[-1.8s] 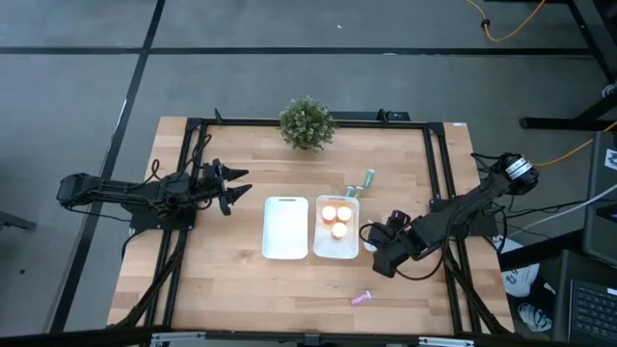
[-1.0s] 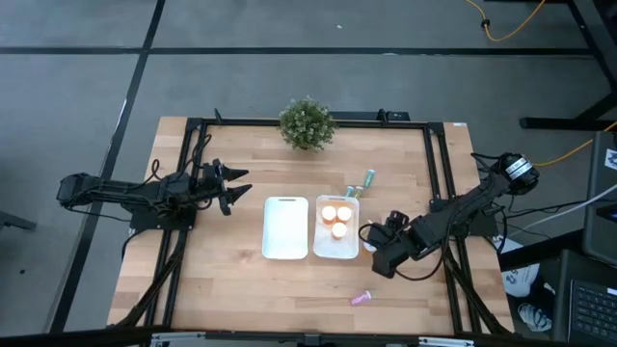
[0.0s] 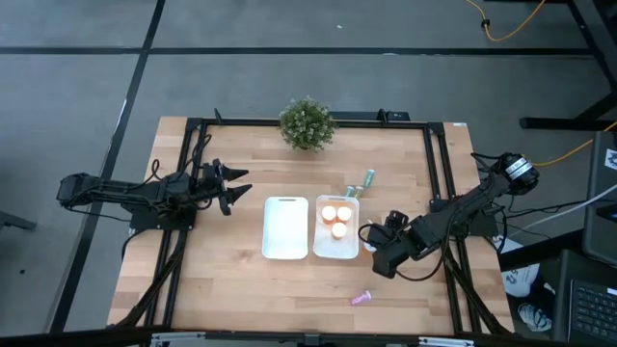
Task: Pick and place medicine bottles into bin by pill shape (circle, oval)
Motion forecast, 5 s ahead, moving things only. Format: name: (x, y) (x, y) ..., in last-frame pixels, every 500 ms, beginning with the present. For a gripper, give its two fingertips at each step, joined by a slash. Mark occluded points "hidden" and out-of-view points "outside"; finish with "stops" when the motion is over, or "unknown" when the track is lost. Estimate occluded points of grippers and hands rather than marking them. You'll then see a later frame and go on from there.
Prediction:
robot's right gripper: (374, 257)/(382, 233) (373, 258)/(380, 234) (376, 258)/(387, 236) (376, 260)/(383, 236) (369, 256)/(377, 233) (366, 255)/(373, 232) (366, 255)/(374, 232) (367, 252)/(373, 232) (372, 245)/(377, 233) (355, 241)/(358, 227) (348, 251)/(350, 236)

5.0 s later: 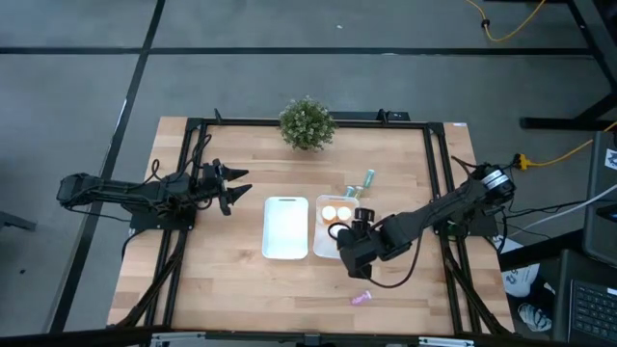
robot's right gripper: (348, 251)/(350, 236) (342, 251)/(344, 237) (341, 251)/(343, 236) (344, 249)/(347, 231) (372, 257)/(378, 240) (377, 297)/(376, 278) (375, 305)/(370, 286) (369, 306)/(364, 288) (366, 301)/(363, 287) (367, 295)/(365, 288) (380, 285)/(378, 277)

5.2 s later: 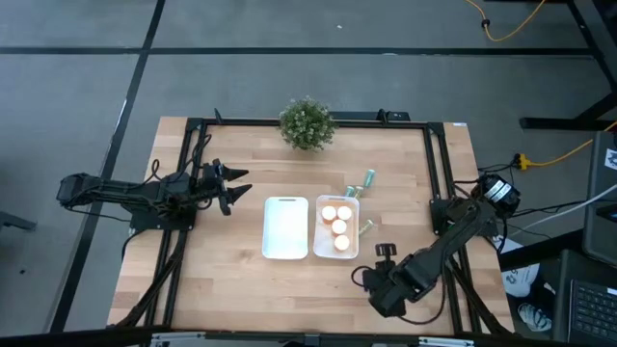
robot's right gripper: (378, 283)/(378, 276) (383, 282)/(384, 276) (418, 281)/(422, 275) (424, 293)/(427, 286) (422, 293)/(426, 285) (418, 293)/(422, 285) (419, 291)/(423, 283) (420, 293)/(425, 282) (416, 295)/(422, 280) (414, 293)/(421, 275) (431, 305)/(442, 289)

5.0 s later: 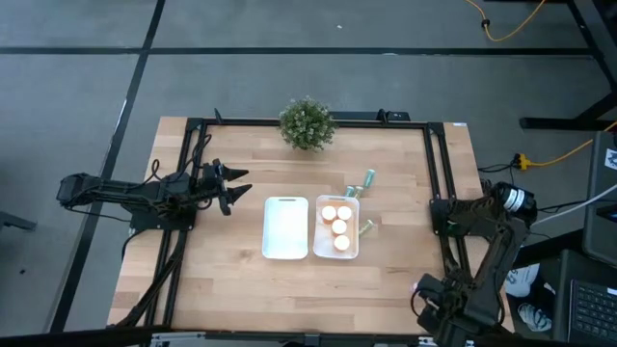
small pink pill bottle: (417, 286) hidden hidden hidden hidden hidden hidden hidden (297, 214) hidden hidden
robot's right gripper: (431, 304)/(442, 289) (420, 304)/(430, 288) (417, 297)/(427, 281) (414, 293)/(423, 280) (415, 291)/(421, 280) (414, 291)/(421, 280) (413, 283)/(417, 277) (382, 268)/(385, 260) (308, 221)/(310, 214) (300, 217)/(300, 211) (300, 216)/(300, 209)

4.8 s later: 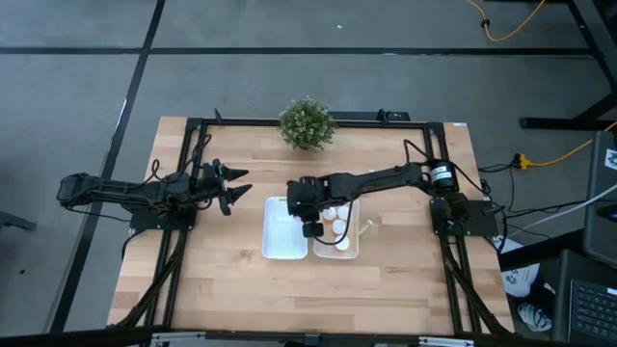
robot's right gripper: (300, 216)/(300, 209) (301, 214)/(300, 207) (304, 215)/(302, 204) (303, 216)/(301, 205) (304, 220)/(302, 209) (307, 223)/(304, 205) (366, 240)/(373, 225) (384, 266)/(390, 252) (383, 262)/(390, 249) (380, 245)/(393, 229) (382, 235)/(397, 218)

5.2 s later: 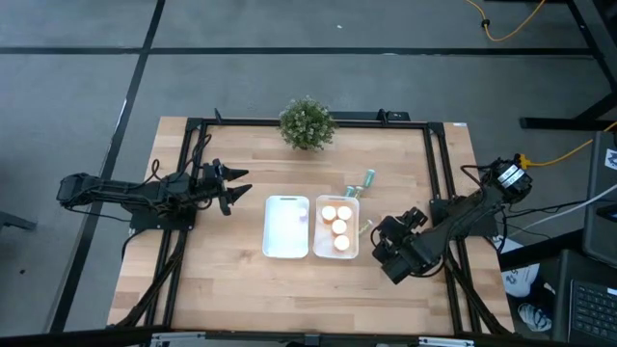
robot's right gripper: (381, 236)/(397, 219) (383, 231)/(400, 215) (377, 227)/(388, 208) (375, 226)/(383, 207) (372, 225)/(377, 205) (372, 232)/(370, 210) (369, 235)/(366, 214) (369, 234)/(366, 217) (369, 232)/(368, 219) (370, 231)/(369, 226) (374, 235)/(374, 233)

